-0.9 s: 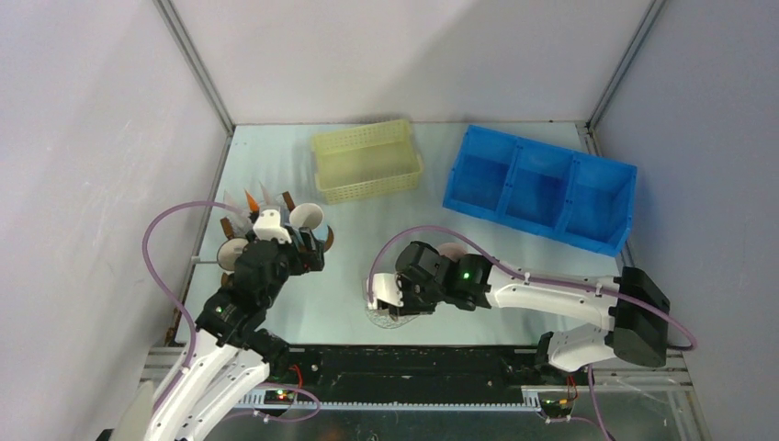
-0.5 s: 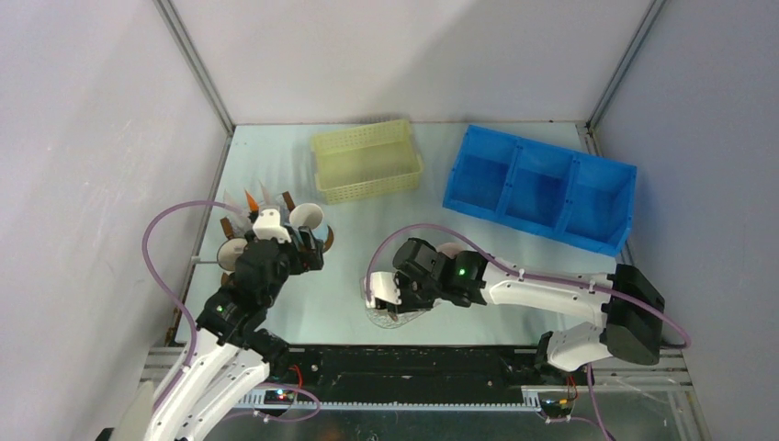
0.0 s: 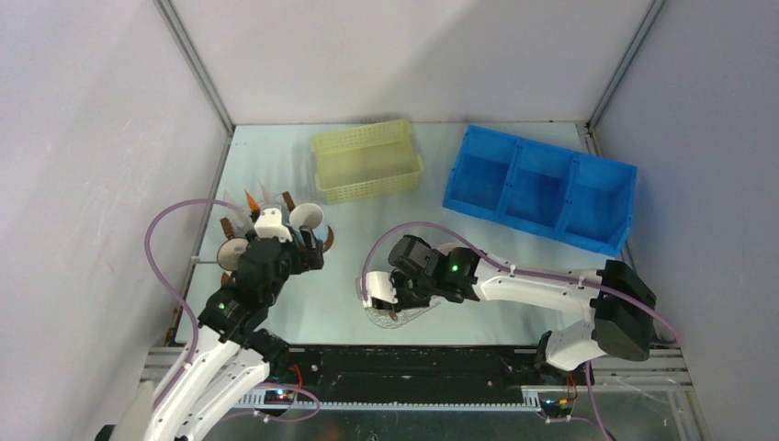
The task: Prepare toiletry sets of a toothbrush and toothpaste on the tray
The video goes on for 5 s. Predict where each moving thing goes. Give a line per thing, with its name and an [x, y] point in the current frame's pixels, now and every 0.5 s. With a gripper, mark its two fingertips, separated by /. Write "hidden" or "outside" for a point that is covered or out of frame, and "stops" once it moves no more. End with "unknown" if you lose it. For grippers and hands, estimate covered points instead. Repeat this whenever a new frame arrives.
robot's right gripper: [400, 304]/[399, 295] [398, 303]/[397, 298] [397, 299]/[396, 297] [392, 306]/[391, 305] [389, 317]/[388, 316] [391, 325]/[390, 324] [392, 327]/[390, 326] [397, 320]/[396, 318] [403, 314]/[402, 312] [401, 306]/[401, 305] [403, 303]/[403, 301]

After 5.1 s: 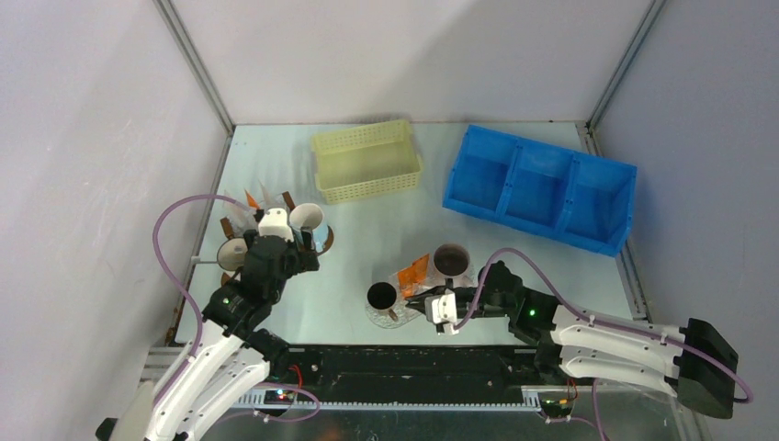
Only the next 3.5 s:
robot's left gripper: [277, 246]/[313, 244] [277, 246]/[313, 244] [277, 246]/[313, 244] [278, 246]/[314, 245] [279, 247]/[314, 245] [279, 246]/[315, 245] [272, 241]/[309, 239] [207, 230]/[248, 227]
robot's right gripper: [405, 302]/[405, 300] [407, 303]/[407, 302] [409, 301]/[409, 300] [411, 298]/[411, 296] [412, 300]/[412, 296] [412, 310]/[415, 293] [418, 308]/[432, 264] [487, 220]/[530, 201]

